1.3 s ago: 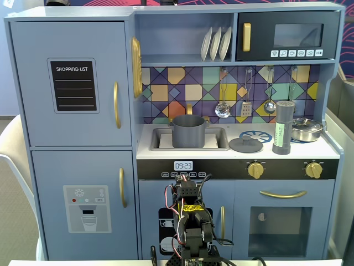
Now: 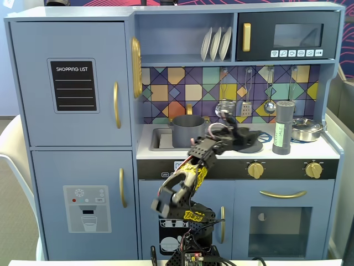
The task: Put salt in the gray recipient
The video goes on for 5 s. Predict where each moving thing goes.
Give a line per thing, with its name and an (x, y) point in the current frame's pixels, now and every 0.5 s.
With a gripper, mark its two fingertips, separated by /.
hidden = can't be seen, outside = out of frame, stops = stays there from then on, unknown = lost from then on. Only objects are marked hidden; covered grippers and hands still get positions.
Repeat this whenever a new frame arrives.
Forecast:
gray salt shaker: (283, 127) (283, 127) (283, 127) (278, 123) (227, 96) (190, 86) (179, 91) (178, 89) (178, 84) (179, 84) (251, 84)
black robot gripper: (256, 132)/(262, 132) (274, 127)/(284, 127) (280, 125)/(296, 127) (278, 117)/(291, 121) (230, 99)/(235, 87) (188, 92)/(196, 77) (173, 95)/(185, 84) (172, 93)/(185, 81) (172, 88)/(185, 76) (175, 89)/(185, 76) (249, 80)/(262, 81)

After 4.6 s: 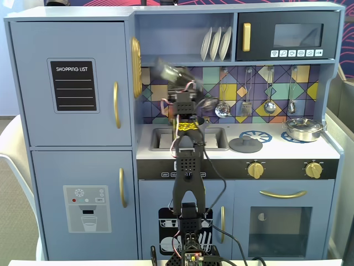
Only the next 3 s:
gray salt shaker: (179, 76) (269, 86) (280, 112) (282, 123) (283, 127) stops
black robot gripper: (177, 83)/(186, 68) (267, 79)/(282, 85) (279, 107)/(295, 110) (280, 117)/(296, 119) (262, 130)/(275, 131) (231, 144)/(240, 145) (199, 159)/(205, 160)

